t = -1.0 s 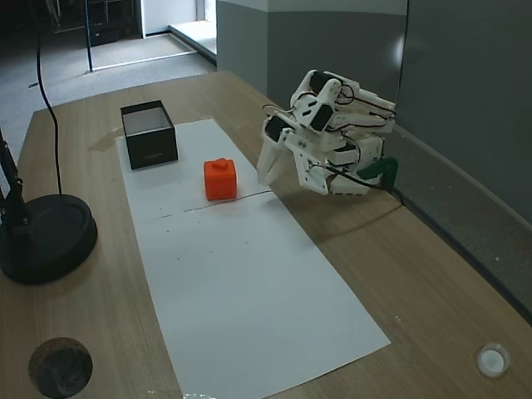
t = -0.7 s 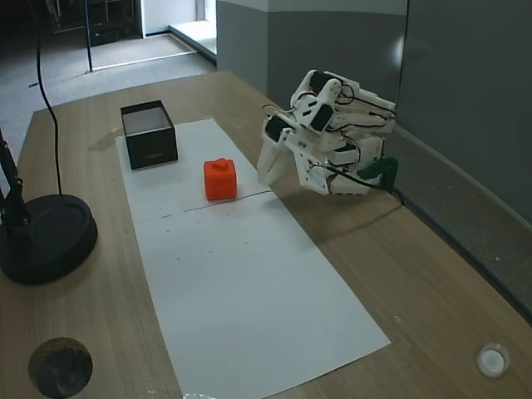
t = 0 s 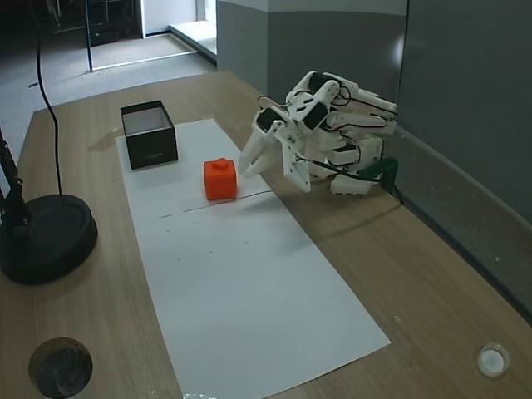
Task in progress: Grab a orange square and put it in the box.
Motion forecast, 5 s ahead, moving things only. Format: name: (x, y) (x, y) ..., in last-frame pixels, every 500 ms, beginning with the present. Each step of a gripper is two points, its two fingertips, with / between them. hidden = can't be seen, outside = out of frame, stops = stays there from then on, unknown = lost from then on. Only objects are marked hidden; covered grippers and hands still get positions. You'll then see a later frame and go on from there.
orange cube: (220, 180) (220, 180) (220, 180) (220, 180) (222, 181) (226, 184) (203, 145) (159, 81) (150, 86) (151, 107) (152, 119)
white robot gripper: (240, 173)/(245, 177) (207, 115)/(235, 144) (190, 141)/(238, 150) (193, 166)/(234, 170) (201, 182)/(233, 181) (209, 188)/(236, 186) (189, 146)/(212, 147) (147, 75)/(168, 85) (139, 81)/(158, 91) (140, 102)/(159, 111) (139, 108)/(160, 117)

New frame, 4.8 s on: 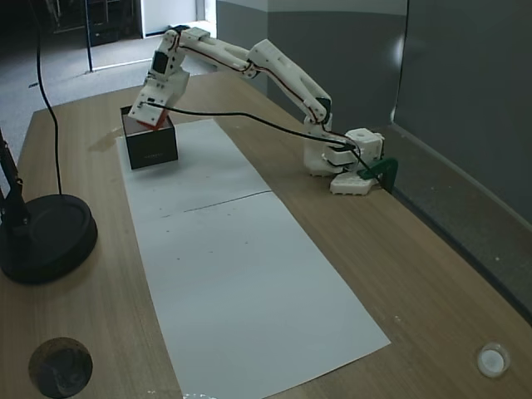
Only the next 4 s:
orange cube: (152, 114) (152, 126) (152, 131) stops
white robot gripper: (141, 109)/(160, 117) (136, 108)/(160, 117) (135, 82)/(155, 96) (178, 69)/(189, 77) (245, 61)/(249, 66) (262, 76)/(264, 81) (245, 85)/(247, 90) (250, 128)/(254, 132) (256, 171)/(261, 174)

